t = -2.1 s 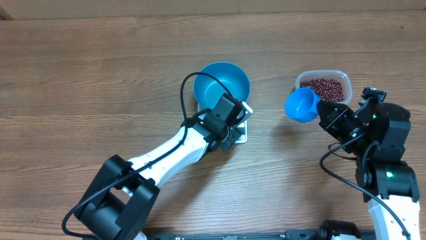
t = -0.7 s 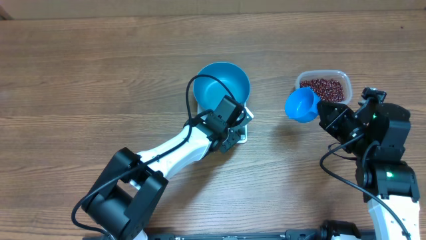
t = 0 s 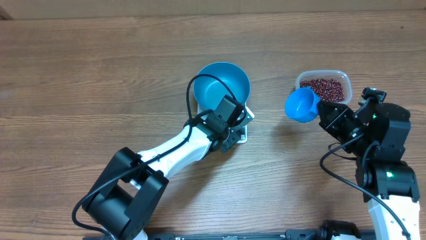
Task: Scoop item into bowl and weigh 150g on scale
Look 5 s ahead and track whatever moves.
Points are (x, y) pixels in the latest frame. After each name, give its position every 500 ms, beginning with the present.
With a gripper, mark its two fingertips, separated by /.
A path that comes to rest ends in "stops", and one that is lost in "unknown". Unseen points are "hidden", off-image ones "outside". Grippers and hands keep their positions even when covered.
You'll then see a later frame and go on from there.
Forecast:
robot's left gripper: (227, 130)/(227, 130) (228, 129)/(228, 129) (228, 129)/(228, 129) (228, 129)/(228, 129) (227, 129)/(227, 129) (226, 130)/(226, 130) (215, 124)/(233, 145) (211, 122)/(233, 149) (202, 121)/(227, 148) (196, 117)/(226, 141) (190, 119)/(220, 140)

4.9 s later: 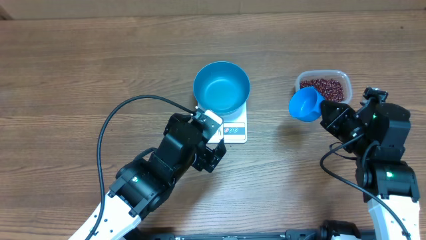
blue plastic scoop: (309, 105) (309, 105) (309, 105) (309, 105) (311, 98) (327, 82) (345, 75) (353, 76) (337, 79) (337, 84) (337, 89)
robot's right gripper: (323, 104)/(323, 104) (323, 104)/(323, 104) (323, 104)/(323, 104) (323, 104)/(323, 104) (323, 102)/(323, 102) (340, 76)/(340, 76) (357, 62)/(357, 62) (353, 59)/(353, 59) (336, 64)/(336, 64) (336, 70)/(337, 70) (331, 75)/(331, 75)

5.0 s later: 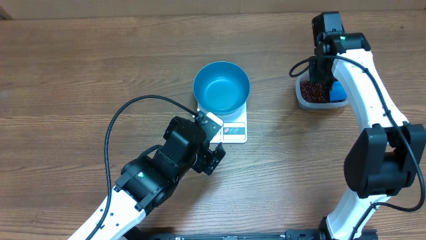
blue plastic scoop: (337, 89) (333, 89) (329, 90) (327, 90) (326, 89) (322, 88) (320, 88) (321, 88) (322, 88) (323, 88) (326, 89)
robot's right gripper: (331, 75)/(331, 75) (325, 76)/(325, 76) (318, 77)/(319, 77) (318, 77)/(318, 77) (321, 76)/(321, 76) (316, 77)/(316, 77) (319, 76)/(319, 76) (323, 77)/(323, 77) (326, 78)/(326, 78) (332, 80)/(332, 80) (339, 82)/(339, 82)

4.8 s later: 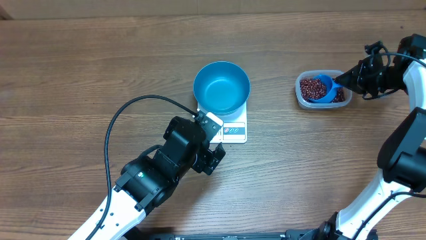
blue plastic scoop: (325, 89) (327, 89) (326, 88) (327, 86) (331, 86) (329, 81) (324, 75) (315, 74) (287, 64) (255, 67) (242, 72)
robot's right gripper: (337, 82)/(337, 82) (340, 82)/(340, 82) (338, 80)/(338, 80) (340, 78)/(340, 78) (345, 78)/(345, 78) (343, 74)/(343, 74) (342, 68)/(342, 68) (330, 67)/(330, 67) (304, 56)/(304, 56) (266, 54)/(266, 54) (245, 61)/(245, 61)

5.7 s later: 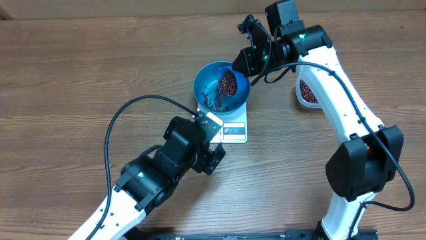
blue plastic scoop: (232, 80) (230, 83) (228, 85) (228, 85) (228, 85) (232, 83) (230, 86) (230, 86) (227, 86) (225, 85) (240, 77)
robot's right gripper: (236, 66)/(236, 66) (233, 68)/(233, 68) (230, 70)/(230, 70) (229, 68)/(229, 68) (228, 70)/(228, 70) (230, 65)/(230, 65) (223, 70)/(223, 70) (227, 67)/(227, 67) (226, 67)/(226, 67) (225, 67)/(225, 67) (226, 62)/(226, 62)

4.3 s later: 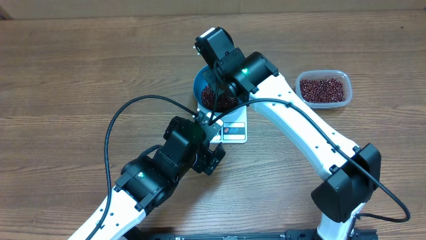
blue plastic scoop: (225, 85) (225, 84) (263, 65) (299, 71) (334, 77) (332, 79) (329, 80) (327, 81) (325, 82) (330, 82) (339, 81)
robot's right gripper: (224, 68)/(224, 68) (223, 66)/(223, 66) (257, 45)/(257, 45) (311, 48)/(311, 48) (330, 58)/(330, 58) (328, 62)/(328, 62) (328, 63)/(328, 63) (324, 62)/(324, 62) (322, 63)/(322, 63) (325, 63)/(325, 63) (341, 62)/(341, 62)

